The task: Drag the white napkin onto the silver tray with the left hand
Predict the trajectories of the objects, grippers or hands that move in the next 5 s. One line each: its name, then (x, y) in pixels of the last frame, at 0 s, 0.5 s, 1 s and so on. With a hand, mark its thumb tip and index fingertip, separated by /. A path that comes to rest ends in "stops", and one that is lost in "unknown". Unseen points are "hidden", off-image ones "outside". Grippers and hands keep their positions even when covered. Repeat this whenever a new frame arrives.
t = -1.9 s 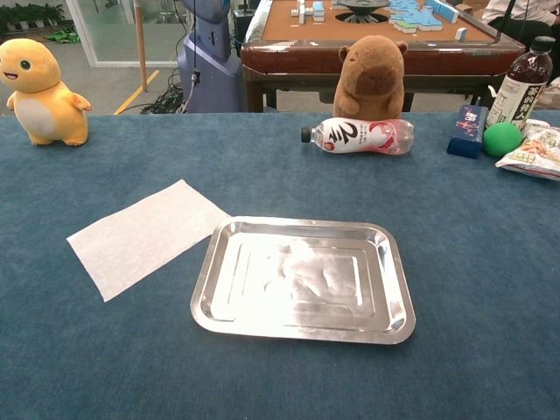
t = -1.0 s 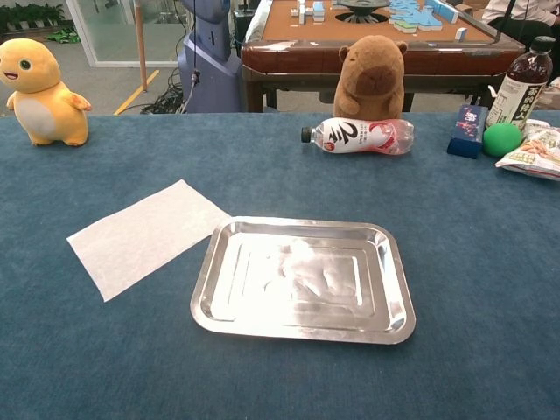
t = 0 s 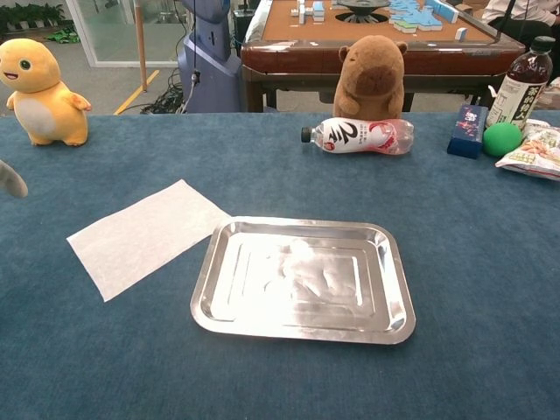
left robot hand: (0, 255)/(23, 193) (10, 270)/(48, 216) (45, 276)/(80, 231) (64, 279)/(96, 238) (66, 277)/(94, 240) (67, 278)/(91, 243) (66, 283)/(88, 249) (70, 283)/(89, 251) (73, 283)/(91, 255) (75, 282)/(93, 255) (82, 275)/(97, 253)

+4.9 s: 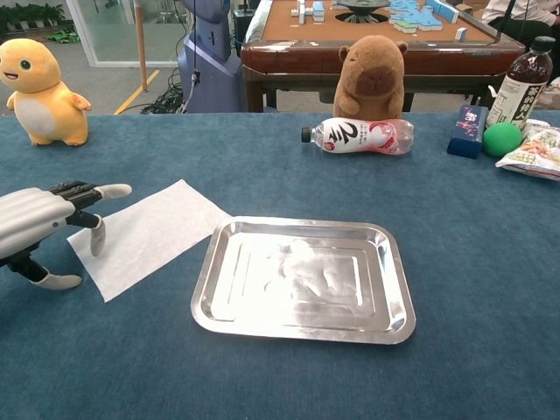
white napkin: (143, 235) (153, 229) (155, 224) (160, 222) (176, 235) (198, 270) (208, 291) (207, 276) (217, 273) (237, 276) (255, 278)
left robot hand: (79, 281)/(95, 254) (92, 254)/(102, 248) (90, 245)/(96, 240) (87, 237)/(92, 233) (90, 235)/(96, 232) (107, 252)/(114, 247) (119, 257)/(126, 253) (123, 243)/(130, 239) (134, 248)/(141, 244) (154, 255)/(160, 251) (172, 257)/(178, 253)

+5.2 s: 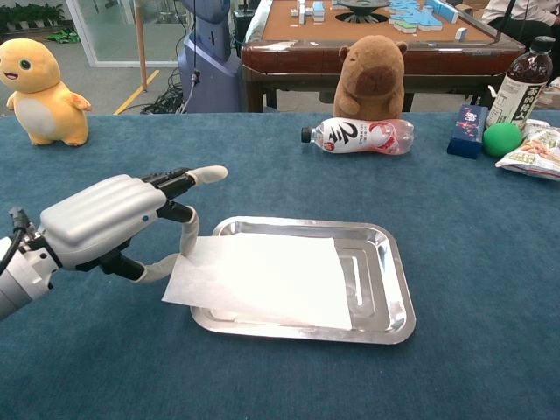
white napkin: (262, 278) (275, 279) (281, 280) (287, 278) (292, 278) (300, 280) stops
left robot hand: (179, 258)/(185, 254) (192, 269)/(211, 238) (195, 276)/(223, 234) (201, 273)/(222, 232) (204, 277)/(228, 231) (213, 278)/(238, 230) (215, 270)/(239, 224) (202, 261)/(231, 207) (140, 236)/(174, 170) (79, 211)/(115, 141) outside

